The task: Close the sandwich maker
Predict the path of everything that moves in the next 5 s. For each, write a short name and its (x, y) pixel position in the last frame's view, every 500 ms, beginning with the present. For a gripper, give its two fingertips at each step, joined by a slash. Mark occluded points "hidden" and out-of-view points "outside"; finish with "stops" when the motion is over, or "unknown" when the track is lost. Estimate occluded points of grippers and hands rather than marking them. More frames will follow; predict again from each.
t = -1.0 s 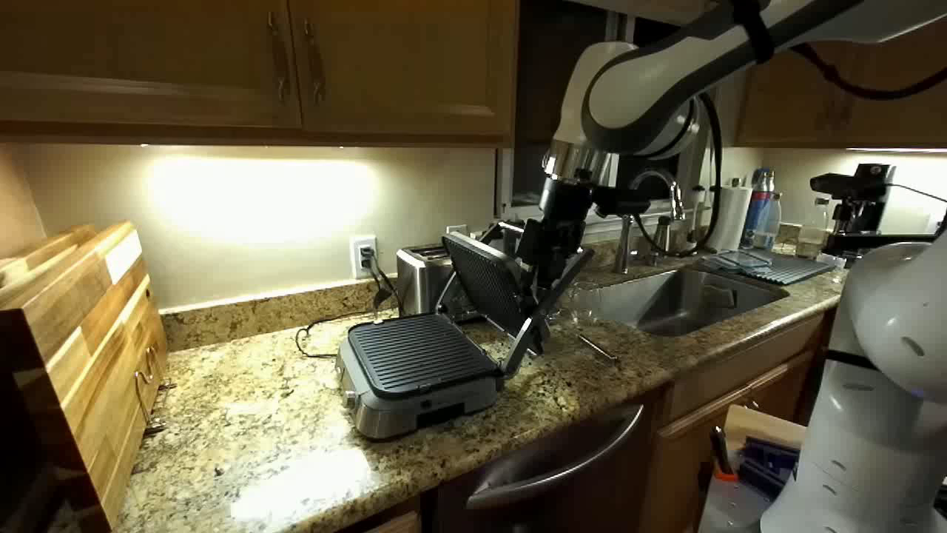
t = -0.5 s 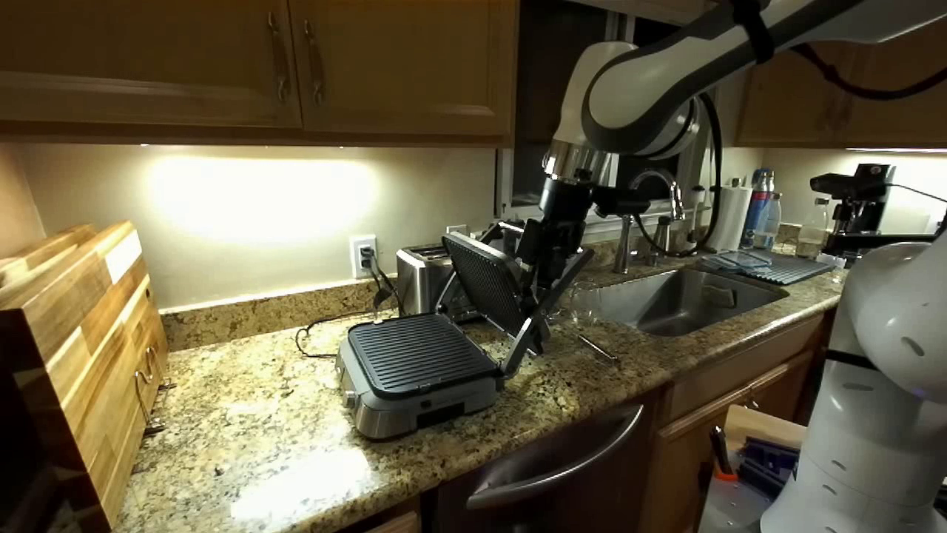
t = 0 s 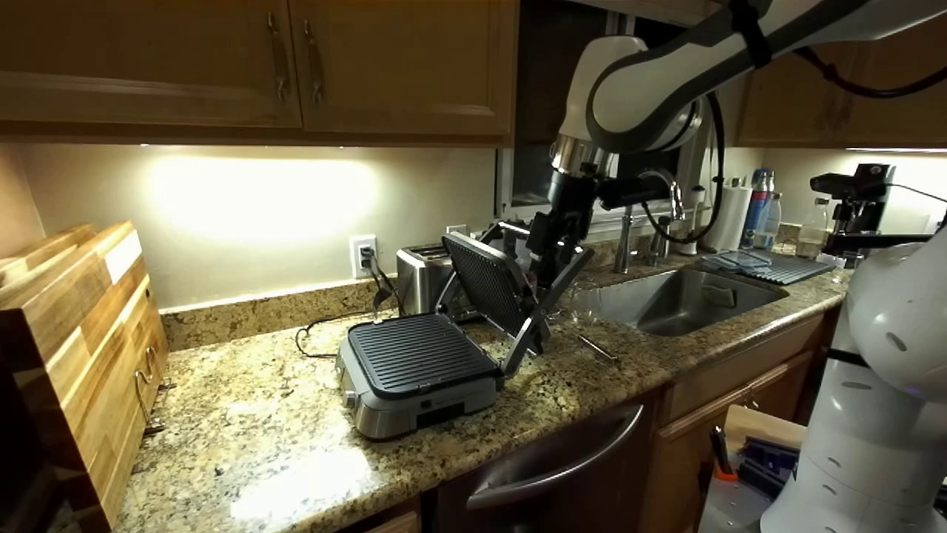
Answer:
silver sandwich maker: (456, 336) (456, 336) (456, 336) (456, 336) (456, 336) (456, 336) (455, 336) (454, 335) (449, 332) (436, 332) (432, 343)
gripper: (563, 261)/(536, 271) (568, 229)/(538, 234) (573, 227)/(542, 235) (571, 228)/(539, 236) (566, 228)/(535, 236) (555, 239)/(531, 245) (545, 239)/(536, 241) (542, 237)/(535, 239) (522, 225)/(514, 226) (469, 218)/(460, 219) (409, 252)/(399, 252)

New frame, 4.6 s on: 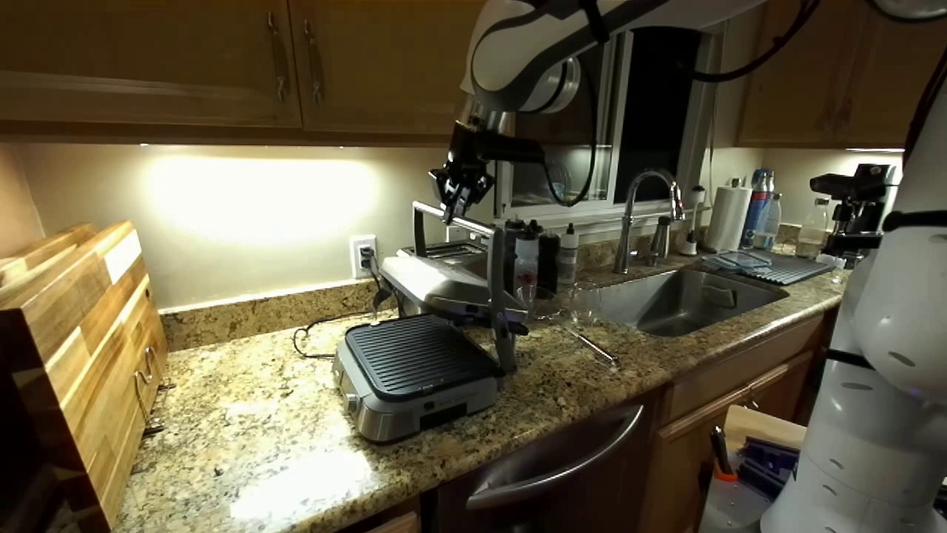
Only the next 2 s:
silver sandwich maker: (434, 332) (432, 346) (430, 361) stops
gripper: (456, 221)/(447, 221) (400, 263)/(390, 264) (383, 308)/(373, 310) (383, 317)/(374, 319) (397, 296)/(379, 302)

